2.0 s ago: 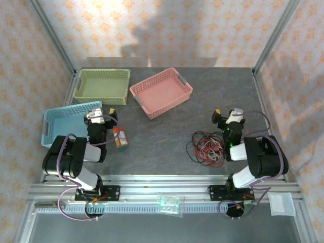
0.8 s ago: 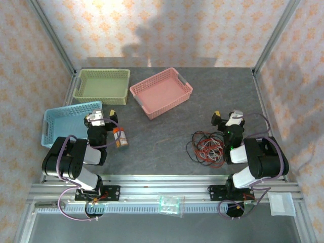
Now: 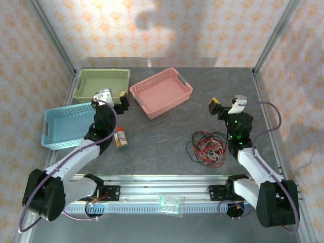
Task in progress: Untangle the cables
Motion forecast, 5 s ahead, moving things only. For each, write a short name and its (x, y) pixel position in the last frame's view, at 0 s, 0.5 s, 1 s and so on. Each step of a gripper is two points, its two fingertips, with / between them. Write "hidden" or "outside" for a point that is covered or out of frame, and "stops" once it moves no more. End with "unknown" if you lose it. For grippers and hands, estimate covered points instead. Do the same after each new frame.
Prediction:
pink plastic basket: (161, 93) (161, 93) (161, 93) (161, 93) (161, 93) (161, 95) (166, 96) (177, 93) (189, 89) stops
robot's left gripper: (101, 96)/(121, 93) (112, 97)/(131, 92) (120, 88)/(137, 83) (122, 89)/(138, 84) (124, 95)/(139, 90) (136, 96)/(151, 93) (139, 97)/(155, 94) (148, 93)/(164, 92) (156, 94)/(171, 94) (135, 92)/(153, 89) (87, 104)/(101, 91)
robot's right gripper: (215, 99)/(232, 100) (215, 97)/(229, 106) (189, 100)/(204, 108) (170, 97)/(182, 106) (165, 100)/(176, 106) (172, 100)/(175, 102) (185, 97)/(186, 98) (198, 90)/(199, 90) (205, 87)/(208, 87) (202, 82)/(215, 84) (168, 92)/(182, 95)

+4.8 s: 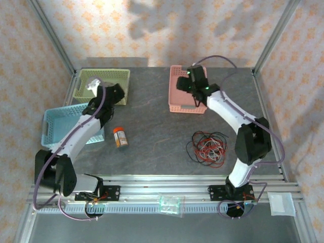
pink plastic basket: (189, 89) (189, 89) (189, 89) (189, 89) (189, 89) (189, 89) (189, 89) (189, 89) (192, 90) (198, 91) (203, 92)
green plastic basket: (102, 87) (102, 87) (103, 86) (103, 85) (104, 84) (106, 81) (112, 79) (123, 77) (135, 81) (148, 88) (161, 94)
blue plastic basket: (73, 125) (73, 125) (76, 123) (79, 120) (82, 118) (91, 113) (99, 110) (105, 105) (112, 100) (118, 96) (125, 91)
robot's left gripper: (101, 98)/(117, 88) (84, 109)/(95, 95) (85, 109)/(92, 94) (90, 109)/(96, 95) (103, 102)/(111, 88) (114, 100)/(123, 87) (122, 96)/(130, 85) (130, 95)/(136, 88) (138, 95)/(143, 92) (139, 101)/(141, 101) (142, 104)/(144, 105)
robot's right gripper: (182, 82)/(195, 85) (162, 92)/(178, 95) (168, 90)/(184, 93) (168, 91)/(184, 95) (170, 92)/(186, 96) (171, 93)/(187, 97) (173, 93)/(188, 97) (176, 93)/(191, 98) (181, 93)/(195, 98) (189, 92)/(203, 98) (196, 93)/(210, 98)

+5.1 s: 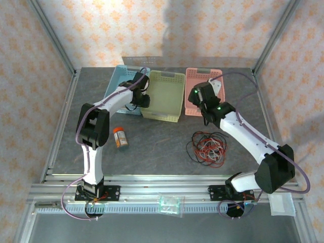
robot's left gripper: (140, 103)/(146, 104) (138, 92)/(151, 93) (140, 93)/(149, 95) (143, 96)/(148, 96) (145, 96)/(147, 96) (145, 96)/(148, 96) (145, 91)/(146, 91) (145, 93)/(146, 93) (145, 93)/(147, 93) (148, 94)/(150, 94) (147, 98)/(155, 97)
robot's right gripper: (196, 93)/(211, 99) (194, 92)/(208, 97) (180, 92)/(193, 95) (179, 94)/(188, 95) (178, 96)/(186, 97) (180, 97)/(187, 98) (179, 99)/(189, 101) (178, 95)/(189, 97) (182, 96)/(186, 97) (184, 96)/(187, 96) (185, 95)/(190, 96)

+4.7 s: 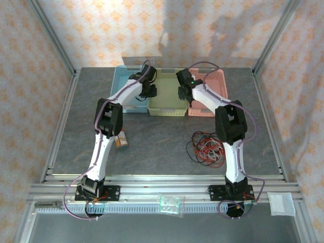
robot's left gripper: (148, 95)/(152, 94) (145, 98)/(157, 97) (138, 101)/(156, 100) (127, 121)/(144, 116) (123, 120)/(138, 113) (122, 120)/(138, 114) (125, 121)/(141, 115) (155, 130)/(171, 131) (180, 138)/(190, 143) (179, 132)/(193, 139) (163, 122)/(179, 127)
robot's right gripper: (185, 95)/(189, 96) (184, 95)/(192, 96) (184, 101)/(192, 102) (168, 120)/(174, 121) (169, 114)/(175, 116) (169, 112)/(174, 114) (170, 111)/(177, 113) (193, 126)/(203, 130) (206, 130)/(215, 135) (212, 138)/(225, 149) (199, 140)/(210, 148)

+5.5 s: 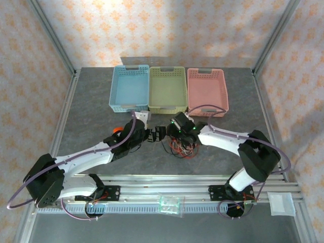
red cable: (183, 141) (182, 141) (182, 141) (182, 141) (179, 139) (172, 135) (168, 133) (169, 133) (169, 132) (172, 127) (176, 114)
orange-red cable: (184, 143) (183, 143) (183, 143) (183, 143) (179, 141) (173, 137) (168, 135) stops
black cable: (181, 141) (181, 140) (181, 140) (181, 140) (178, 138) (174, 136) (171, 133) stops
white cable: (184, 145) (183, 145) (184, 145) (183, 144) (179, 142) (173, 139) (168, 137) (169, 138) (168, 139) (166, 140) (164, 140)
robot's left gripper: (148, 125)/(164, 127) (150, 125)/(166, 127) (165, 133)/(180, 137) (169, 130)/(184, 134) (165, 133)/(180, 135) (145, 130)/(160, 129) (143, 130)/(159, 131) (152, 128)/(167, 130) (157, 125)/(171, 125) (154, 125)/(169, 123) (151, 129)/(167, 127)
robot's right gripper: (169, 132)/(181, 138) (174, 130)/(190, 135) (188, 137)/(199, 138) (188, 147)/(196, 148) (188, 146)/(191, 146) (177, 136)/(177, 136) (171, 129)/(171, 129) (176, 128)/(176, 128) (174, 127)/(174, 127) (176, 118)/(176, 118) (186, 105)/(186, 105)

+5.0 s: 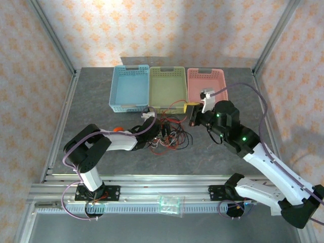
red cable: (176, 114) (196, 101) (217, 88) (218, 80) (207, 73) (206, 66) (203, 73) (200, 80) (204, 91) (205, 95) (207, 96)
robot's left gripper: (151, 129)/(167, 127) (151, 130)/(166, 127) (150, 130)/(165, 128) (149, 129)/(164, 127) (151, 107)/(167, 106) (168, 95)/(185, 94) (174, 83)/(191, 83) (175, 86)/(192, 87) (173, 100)/(189, 101) (174, 104)/(191, 105) (164, 107)/(181, 109)
robot's right gripper: (186, 105)/(186, 105) (213, 94)/(213, 94) (231, 84)/(231, 84) (229, 75)/(229, 75) (216, 64)/(216, 64) (217, 53)/(217, 53) (212, 46)/(212, 46) (205, 67)/(205, 67) (210, 90)/(210, 90) (211, 91)/(220, 93) (210, 96)/(216, 98)

